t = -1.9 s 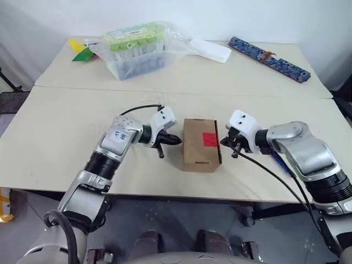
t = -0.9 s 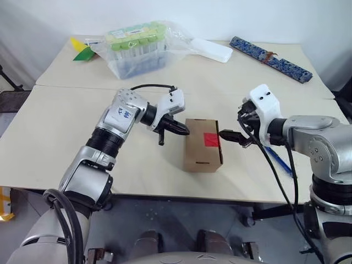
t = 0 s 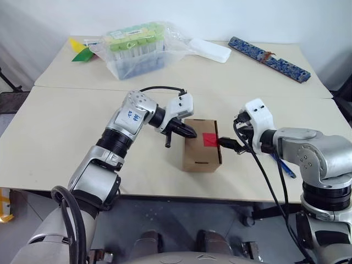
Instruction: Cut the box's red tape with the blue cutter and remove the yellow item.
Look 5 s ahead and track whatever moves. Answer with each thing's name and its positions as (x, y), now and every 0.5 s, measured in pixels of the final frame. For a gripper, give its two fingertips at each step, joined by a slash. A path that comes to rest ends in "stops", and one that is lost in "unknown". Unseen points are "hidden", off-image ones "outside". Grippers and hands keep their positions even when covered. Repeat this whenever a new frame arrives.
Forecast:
cardboard box with red tape: (202, 145) (206, 146) (207, 147) (207, 147) (207, 147) (205, 147) (204, 146) (204, 146) (206, 144) (205, 134) (198, 133)
left gripper: (196, 137)/(196, 135) (199, 137)/(199, 135) (197, 142)/(196, 140) (195, 146)/(195, 144) (194, 145)/(194, 143) (192, 145)/(192, 142) (191, 145)/(191, 142) (190, 145)/(190, 142) (191, 142)/(191, 140) (181, 138)/(181, 136) (177, 146)/(177, 145)
right gripper: (217, 141)/(234, 122) (223, 145)/(237, 128) (222, 156)/(234, 137) (223, 164)/(233, 146) (229, 161)/(240, 157) (216, 150)/(219, 148) (215, 151)/(217, 149) (215, 155)/(216, 153) (217, 150)/(218, 148) (217, 133)/(218, 131) (204, 128)/(205, 127)

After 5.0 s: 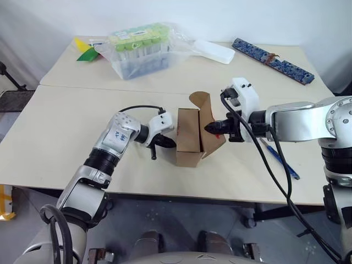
cardboard box with red tape: (198, 133) (192, 134) (191, 135) (196, 138) (201, 141) (203, 144) (204, 143) (204, 142) (202, 142) (200, 143) (201, 148)
left gripper: (177, 146)/(177, 145) (152, 118)/(151, 116) (191, 111)/(191, 109) (181, 127)/(181, 125) (174, 137)/(174, 135) (169, 138)/(168, 135) (165, 132)/(164, 131) (173, 136)/(173, 134) (174, 140)/(174, 138) (165, 143)/(165, 141) (164, 150)/(164, 148)
right gripper: (204, 128)/(205, 127) (202, 128)/(203, 127) (203, 128)/(204, 127) (214, 132)/(215, 131) (224, 138)/(225, 137) (231, 146)/(233, 145) (228, 146)/(229, 145) (226, 146)/(227, 144) (225, 145)/(227, 144) (226, 146)/(227, 145) (224, 152)/(225, 151)

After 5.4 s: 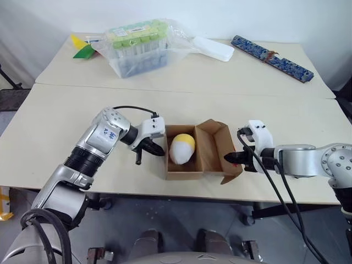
cardboard box with red tape: (201, 152) (207, 148) (206, 147) (208, 147) (209, 147) (209, 147) (210, 148) (208, 150) stops
yellow and white plush toy: (182, 149) (181, 149) (181, 150) (181, 150) (181, 149) (182, 149) (184, 144) (190, 103) (125, 117) (99, 125) (94, 122)
left gripper: (164, 155)/(164, 153) (164, 157)/(164, 155) (155, 154)/(155, 152) (162, 135)/(161, 120) (171, 136)/(171, 121) (179, 145)/(181, 131) (186, 146)/(190, 135) (193, 107)/(193, 96) (127, 127)/(129, 114) (100, 131)/(103, 122) (101, 123)/(97, 120)
right gripper: (223, 157)/(224, 156) (218, 150)/(238, 135) (228, 133)/(246, 115) (224, 153)/(235, 130) (223, 160)/(233, 136) (224, 162)/(236, 137) (224, 163)/(238, 139) (230, 153)/(243, 128) (221, 125)/(229, 100) (204, 108)/(211, 86) (204, 105)/(211, 84)

